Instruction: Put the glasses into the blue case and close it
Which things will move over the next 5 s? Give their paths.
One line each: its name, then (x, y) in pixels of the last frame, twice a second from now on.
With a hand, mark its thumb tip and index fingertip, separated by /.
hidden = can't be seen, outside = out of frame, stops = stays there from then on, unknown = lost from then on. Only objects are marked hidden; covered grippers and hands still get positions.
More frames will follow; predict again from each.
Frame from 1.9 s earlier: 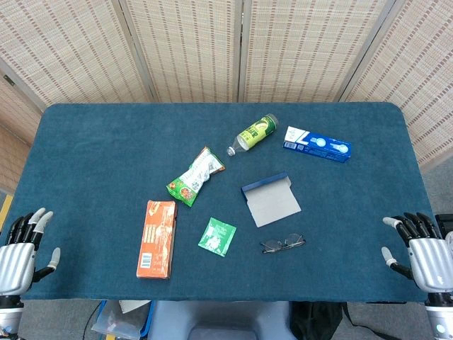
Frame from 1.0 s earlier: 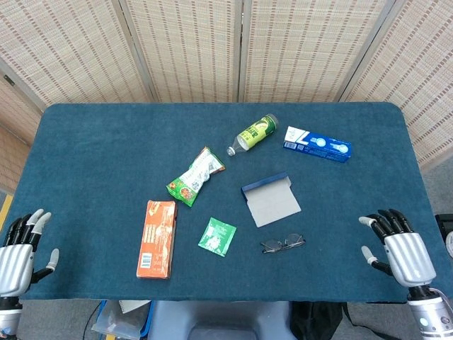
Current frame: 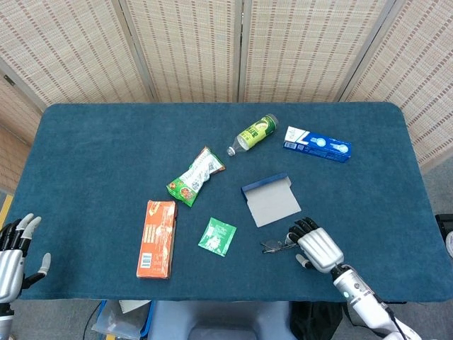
thin-framed glasses: (283, 244) (283, 244) (283, 243) (282, 243) (280, 243) (278, 240) (282, 221) (277, 205) (270, 203) (269, 203) (266, 198)
left robot hand: (48, 254)/(40, 217) (45, 256)/(37, 220) (44, 257)/(36, 221) (44, 257)/(35, 221) (44, 258)/(35, 222) (42, 258)/(34, 222) (42, 258)/(34, 222) (41, 259)/(32, 223) (40, 260)/(31, 224) (38, 261)/(29, 225) (36, 263)/(26, 227)
right robot hand: (297, 256)/(287, 241) (285, 251)/(275, 237) (282, 249)/(273, 238) (280, 248)/(273, 238) (278, 247)/(270, 237) (276, 242)/(270, 234) (281, 223)/(276, 215) (278, 207)/(271, 196) (273, 203)/(260, 184) (271, 204)/(255, 175) (267, 201)/(248, 166)

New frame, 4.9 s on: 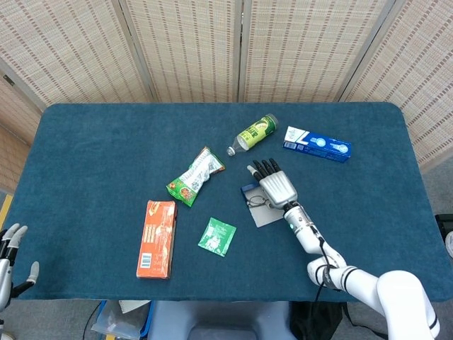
thin-framed glasses: (266, 199) (264, 193) (263, 189) (263, 189) (263, 189) (263, 189) (263, 189) (263, 189) (259, 188) (254, 185) (253, 184)
blue glasses case: (270, 199) (269, 199) (269, 199) (269, 199) (269, 199) (269, 199) (269, 199) (269, 199) (265, 197) (260, 192) (258, 190)
right robot hand: (267, 202)/(248, 166) (264, 194)/(248, 161) (263, 190)/(248, 155) (268, 193)/(251, 156) (280, 204)/(263, 167) (294, 213)/(277, 179) (296, 213)/(280, 180) (296, 213)/(278, 180) (292, 212)/(275, 178) (285, 205)/(270, 178) (274, 204)/(267, 187)

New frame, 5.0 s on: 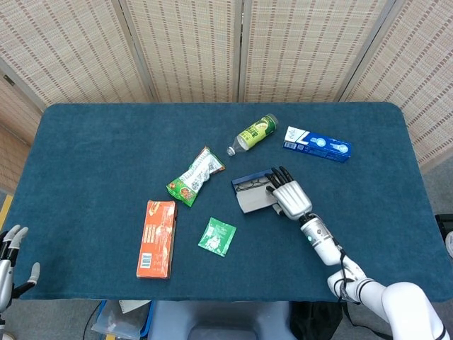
thin-framed glasses: (253, 184) (253, 184) (260, 193) (279, 215) (276, 210) (270, 202) stops
blue glasses case: (258, 190) (258, 189) (265, 197) (282, 218) (279, 212) (272, 202) stops
right robot hand: (273, 204)/(267, 188) (273, 203)/(267, 189) (279, 211)/(275, 197) (298, 228)/(295, 214) (294, 218)/(290, 204) (285, 204)/(281, 190) (279, 194)/(273, 177) (278, 193)/(264, 161) (285, 206)/(271, 176) (279, 205)/(270, 183) (282, 214)/(266, 175)

